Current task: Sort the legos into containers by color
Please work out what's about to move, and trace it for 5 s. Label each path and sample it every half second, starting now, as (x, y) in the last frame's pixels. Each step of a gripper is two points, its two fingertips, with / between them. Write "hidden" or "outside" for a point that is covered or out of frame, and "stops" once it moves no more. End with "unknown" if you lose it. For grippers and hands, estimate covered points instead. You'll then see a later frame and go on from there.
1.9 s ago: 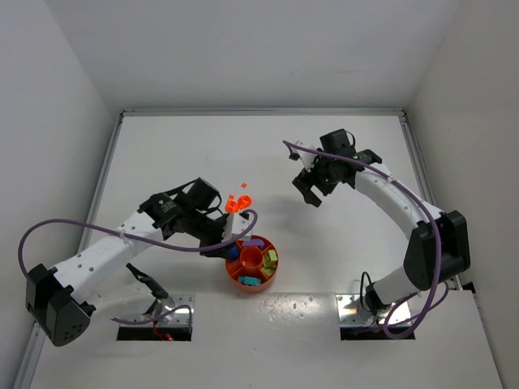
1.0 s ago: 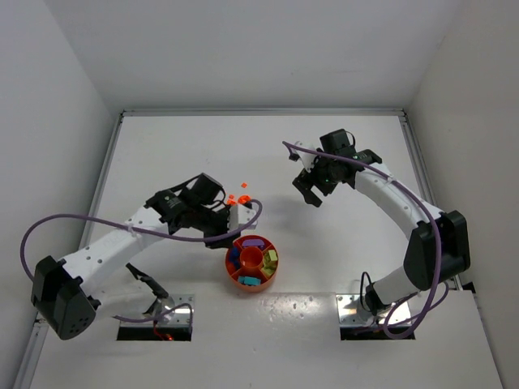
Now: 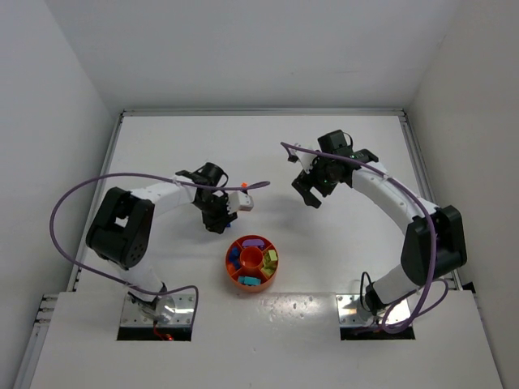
tiny blue lego: (228, 225) hidden hidden hidden hidden hidden hidden (231, 267) stops
robot's left gripper: (222, 226)/(223, 233) (229, 224)/(230, 231) (231, 226)/(231, 227) (228, 212)/(228, 213) (224, 234)/(223, 236) (234, 260)/(233, 262) (239, 255)/(235, 265) (224, 186)/(230, 200) (201, 167)/(214, 173) (192, 166)/(217, 171) (191, 165)/(216, 170)
robot's right gripper: (306, 202)/(320, 182) (306, 203)/(320, 183) (306, 203)/(320, 183) (306, 203)/(320, 183) (306, 203)/(320, 183) (307, 203)/(320, 183) (307, 202)/(320, 182) (289, 190)/(301, 175) (270, 185)/(277, 176) (249, 192)/(260, 183) (248, 196)/(257, 189)

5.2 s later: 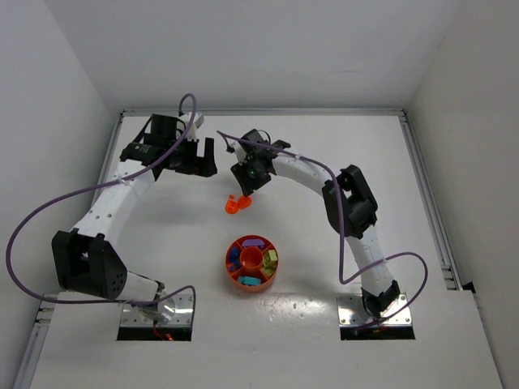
round orange lego piece: (244, 202) (244, 202) (244, 202) (245, 201) (253, 191) (256, 204) (252, 266) (253, 264) stops
robot's left gripper: (191, 166)/(216, 170) (191, 166)/(216, 171) (190, 166)/(215, 171) (191, 166)/(216, 171) (190, 165)/(215, 169) (182, 163)/(207, 166) (180, 163)/(206, 165) (179, 164)/(205, 167) (181, 165)/(206, 167) (177, 164)/(203, 165) (164, 162)/(190, 162)
robot's right gripper: (245, 195)/(254, 188) (245, 197)/(252, 192) (246, 199)/(252, 196) (249, 196)/(250, 196) (257, 188)/(258, 188) (257, 198)/(257, 197) (250, 259)/(250, 258) (250, 255)/(250, 253) (252, 255)/(250, 249) (238, 227)/(239, 219) (226, 201)/(228, 196)

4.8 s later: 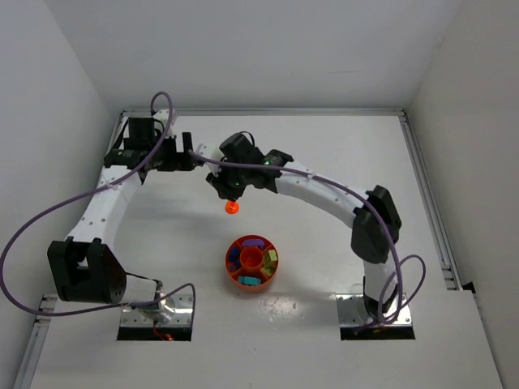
round orange lego piece: (232, 207) (232, 207) (232, 207) (232, 207) (232, 207) (232, 206) (233, 206) (236, 208) (247, 207) (252, 235) (253, 252)
robot's right gripper: (221, 196)/(223, 190) (229, 202)/(231, 195) (234, 204)/(237, 196) (233, 202)/(236, 193) (233, 203)/(236, 194) (233, 201)/(235, 196) (233, 201)/(233, 200) (238, 203)/(238, 202) (249, 196)/(249, 194) (255, 237)/(254, 236) (255, 250)/(255, 249)

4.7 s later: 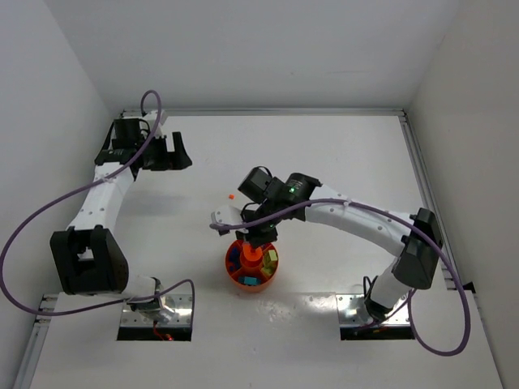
robot's left gripper: (167, 162)/(191, 162) (165, 164)/(190, 164) (164, 164)/(189, 165) (168, 162)/(192, 164) (174, 158)/(196, 166) (211, 164)/(221, 179) (228, 167)/(227, 176) (232, 192)/(226, 202) (236, 184)/(230, 194) (235, 191)/(229, 199) (236, 194)/(230, 202)
robot's right gripper: (253, 245)/(252, 244) (254, 248)/(254, 246) (254, 248)/(253, 243) (252, 243)/(251, 234) (271, 190)/(275, 183) (297, 177)/(302, 172) (308, 162)/(313, 158) (312, 163)/(318, 160) stops

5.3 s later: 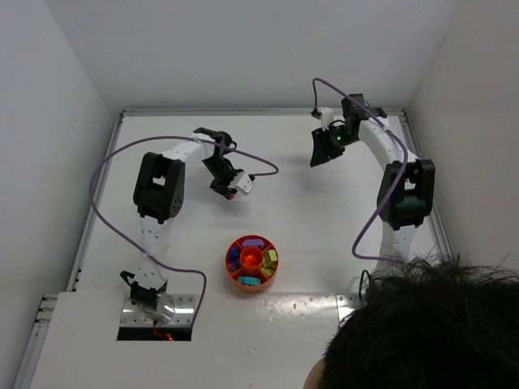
tiny orange lego: (231, 196) (230, 192) (222, 169) (202, 155) (201, 155) (197, 154) (193, 155) (191, 156) (191, 157) (195, 161) (199, 167)
robot's left gripper: (234, 195)/(231, 200) (233, 196)/(231, 198) (221, 169)/(222, 171) (201, 155)/(203, 156) (199, 155)/(201, 156) (195, 154)/(197, 155) (191, 154)/(193, 154) (189, 157)/(191, 158) (189, 158)/(191, 158) (191, 159)/(194, 160) (198, 169)/(200, 169)
robot's right gripper: (312, 165)/(317, 163) (308, 170)/(314, 167) (271, 168)/(278, 160) (255, 181)/(261, 173) (253, 185)/(258, 176) (243, 186)/(249, 177) (240, 187)/(243, 181) (243, 188)/(245, 184) (244, 188)/(245, 186) (254, 200)/(255, 198) (268, 200)/(269, 198)

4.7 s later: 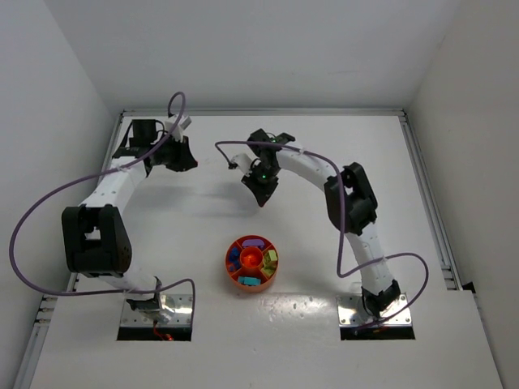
tiny orange lego: (197, 164) (200, 169) (200, 173) (198, 178) (197, 182) (200, 184) (210, 197) (221, 209) hidden hidden hidden
robot's left gripper: (196, 163)/(198, 164) (199, 172)/(201, 172) (199, 170)/(201, 170) (195, 180)/(197, 181) (195, 182)/(197, 183) (195, 183)/(197, 184) (192, 181)/(194, 182) (213, 200)/(214, 202) (239, 247)/(239, 250) (243, 250)/(243, 253) (249, 256)/(248, 259)
robot's right gripper: (261, 204)/(263, 202) (274, 208)/(275, 205) (259, 228)/(259, 225) (253, 245)/(252, 242) (254, 254)/(253, 251) (255, 259)/(254, 246) (261, 217)/(265, 208) (274, 206)/(279, 199) (267, 202)/(273, 195) (266, 200)/(273, 193) (268, 196)/(275, 188)

